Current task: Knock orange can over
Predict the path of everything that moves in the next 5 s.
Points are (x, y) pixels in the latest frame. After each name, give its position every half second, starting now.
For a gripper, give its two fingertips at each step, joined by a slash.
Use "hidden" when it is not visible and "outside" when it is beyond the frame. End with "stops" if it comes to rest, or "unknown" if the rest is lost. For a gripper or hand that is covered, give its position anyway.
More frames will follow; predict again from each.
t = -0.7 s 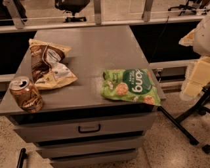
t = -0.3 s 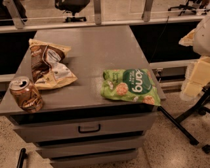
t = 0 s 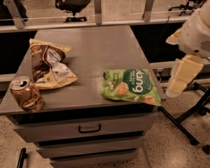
orange can: (27, 94) (27, 94) (27, 94) (27, 94) (27, 94) (27, 94) (27, 94) (27, 95) (35, 89) (54, 76) (83, 53)
robot gripper: (171, 95)/(167, 41) (134, 89)/(131, 41) (106, 86)/(102, 41) (83, 84)/(78, 39) (62, 90)/(55, 45) (41, 101)/(34, 53) (29, 109)/(23, 64) (22, 109)/(18, 79) (30, 97)/(27, 80) (48, 81)/(46, 66) (78, 57)/(77, 45)

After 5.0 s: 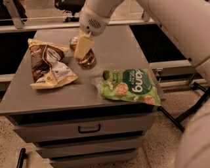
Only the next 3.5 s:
orange can: (83, 53) (96, 41) (106, 39) (112, 43) (113, 51) (111, 52) (108, 52) (108, 52)
robot gripper: (78, 57)/(77, 45) (91, 45)/(91, 34) (101, 43)/(101, 32) (107, 48)/(106, 37) (107, 57)/(106, 45) (107, 62)/(106, 41) (110, 62)/(110, 36) (114, 61)/(113, 34)

